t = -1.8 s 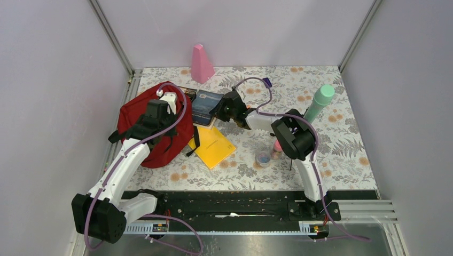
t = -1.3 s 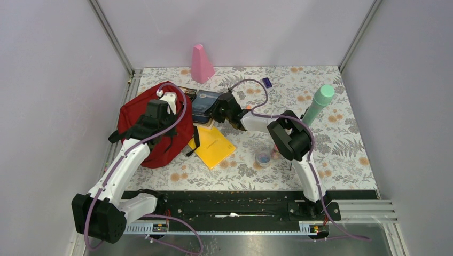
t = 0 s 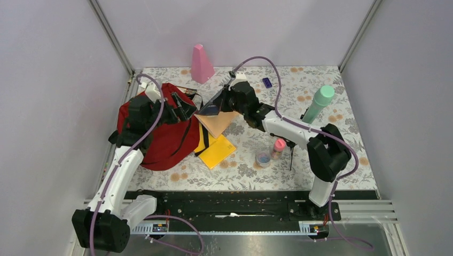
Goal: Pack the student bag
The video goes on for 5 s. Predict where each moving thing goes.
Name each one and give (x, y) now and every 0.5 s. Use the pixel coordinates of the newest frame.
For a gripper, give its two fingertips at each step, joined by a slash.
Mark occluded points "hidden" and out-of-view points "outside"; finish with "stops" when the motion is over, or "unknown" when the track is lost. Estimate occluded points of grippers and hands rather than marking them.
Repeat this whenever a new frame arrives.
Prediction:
dark blue book: (216, 115) (212, 116) (210, 116) (210, 116) (210, 113) (209, 105) (206, 94) (204, 81) (205, 74) (208, 75) (206, 89)
robot's left gripper: (181, 110)/(196, 107) (183, 118)/(194, 111) (188, 122)/(194, 117) (194, 124)/(197, 121) (194, 122)/(195, 122) (187, 114)/(188, 113) (185, 107)/(186, 107) (180, 96)/(181, 96) (178, 94)/(178, 95) (176, 95)/(177, 95) (176, 97)/(187, 102)
robot's right gripper: (214, 101)/(214, 101) (212, 106)/(212, 106) (211, 110)/(211, 110) (211, 111)/(211, 111) (211, 114)/(221, 113) (210, 115)/(224, 116) (202, 108)/(211, 110) (200, 101)/(207, 101) (197, 92)/(200, 88) (199, 91)/(199, 90) (200, 106)/(201, 105)

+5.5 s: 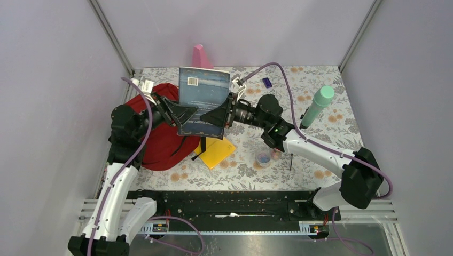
dark blue book: (203, 103) (201, 107) (197, 109) (197, 107) (197, 110) (198, 111) (213, 117) (221, 120) (222, 122) (222, 122) (216, 128)
robot's left gripper: (189, 103)/(197, 106) (191, 111)/(192, 112) (191, 111)/(192, 113) (191, 111)/(192, 112) (190, 112)/(191, 114) (189, 112)/(191, 114) (166, 114)/(185, 112) (168, 134)/(186, 130) (175, 139)/(188, 136) (180, 138)/(182, 138) (177, 123)/(177, 123)
robot's right gripper: (200, 116)/(202, 115) (207, 113)/(216, 105) (206, 112)/(212, 104) (203, 114)/(204, 105) (202, 116)/(201, 111) (202, 114)/(202, 112) (217, 117)/(220, 116) (224, 122)/(227, 121) (224, 123)/(227, 123) (224, 124)/(226, 123) (220, 130)/(222, 130)

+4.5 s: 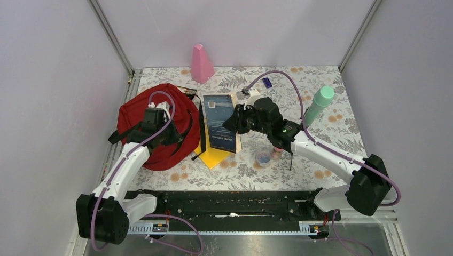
red backpack: (159, 127) (162, 129) (166, 131) (172, 130) (175, 130) (177, 130) (176, 131) (174, 133) (161, 138) (150, 142) (145, 143)
dark blue book: (222, 122) (216, 129) (204, 141) (195, 133) (189, 130) (183, 130) (178, 131) (174, 132) hidden hidden hidden
robot's left gripper: (181, 138)/(181, 138) (177, 121)/(177, 121) (177, 107)/(177, 107) (182, 109)/(182, 109) (185, 108)/(185, 108) (187, 107)/(187, 107) (180, 105)/(180, 105) (147, 105)/(147, 105) (125, 109)/(125, 109) (123, 110)/(140, 103) (175, 122)/(193, 118)
robot's right gripper: (224, 124)/(226, 123) (219, 130)/(222, 130) (205, 145)/(207, 146) (198, 134)/(200, 136) (186, 118)/(188, 119) (179, 116)/(184, 118) (179, 122)/(194, 124) (195, 119)/(212, 117) (216, 132)/(232, 129) (221, 144)/(235, 141) (222, 147)/(237, 144)

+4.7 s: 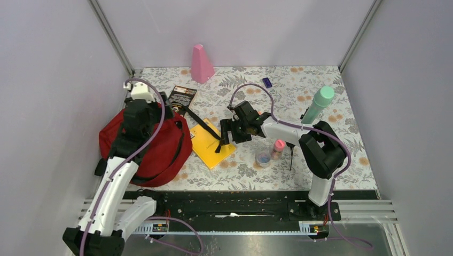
thin yellow book: (212, 144) (212, 144) (212, 144) (208, 144) (207, 143) (206, 141) (204, 139) (202, 138) (202, 136) (214, 136) (222, 135)
robot's left gripper: (149, 106)/(169, 102) (189, 145)/(204, 140) (198, 155)/(212, 147) (194, 163)/(208, 154) (196, 160)/(203, 156) (195, 158)/(200, 155) (193, 157)/(198, 154) (192, 157)/(196, 154) (191, 153)/(197, 151) (194, 158)/(204, 154) (195, 155)/(208, 149)
robot's right gripper: (221, 145)/(235, 142) (222, 148)/(237, 145) (222, 149)/(235, 147) (217, 148)/(228, 149) (219, 148)/(227, 149) (220, 146)/(225, 148) (220, 145)/(223, 147) (218, 142)/(220, 143) (212, 138)/(212, 138) (205, 150)/(206, 150) (214, 144)/(227, 142)

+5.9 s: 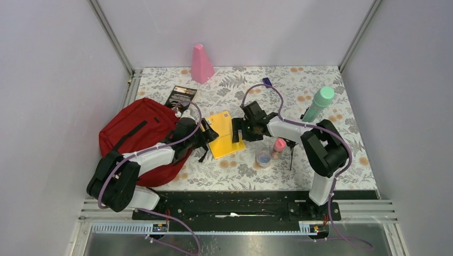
thin yellow book: (223, 135) (223, 134) (222, 134) (217, 134) (213, 130) (210, 134) (210, 134) (211, 135) (212, 136) (213, 137) (217, 137)
robot's left gripper: (205, 140)/(217, 134) (205, 141)/(217, 135) (207, 138)/(212, 135) (202, 138)/(205, 136) (199, 138)/(204, 136) (199, 136)/(213, 132) (195, 136)/(210, 131) (193, 142)/(207, 136) (186, 140)/(201, 134) (190, 139)/(204, 133) (194, 141)/(208, 135)
robot's right gripper: (233, 141)/(249, 140) (228, 139)/(243, 138) (230, 137)/(238, 137) (231, 139)/(232, 140) (228, 131)/(228, 131) (214, 129)/(214, 129) (215, 131)/(225, 131) (215, 146)/(229, 140) (220, 148)/(235, 141) (230, 150)/(246, 143) (225, 146)/(241, 139)

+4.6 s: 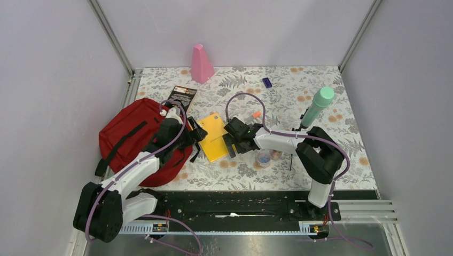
thin yellow book: (214, 137) (218, 137) (223, 137) (226, 138) (228, 139) (227, 140) (219, 139) (214, 135) (213, 134) (212, 138) (214, 146)
robot's left gripper: (192, 138)/(206, 132) (194, 142)/(208, 136) (196, 143)/(210, 136) (202, 141)/(216, 133) (206, 138)/(217, 128) (208, 135)/(215, 129) (202, 133)/(206, 130) (198, 133)/(202, 129) (199, 135)/(210, 126) (197, 138)/(207, 130) (196, 139)/(208, 132)
robot's right gripper: (234, 153)/(251, 146) (218, 142)/(234, 135) (225, 143)/(241, 138) (234, 146)/(250, 143) (230, 135)/(247, 132) (228, 136)/(241, 135) (230, 136)/(233, 137) (226, 126)/(226, 126) (223, 125)/(223, 125) (220, 127)/(220, 127) (197, 127)/(197, 127)

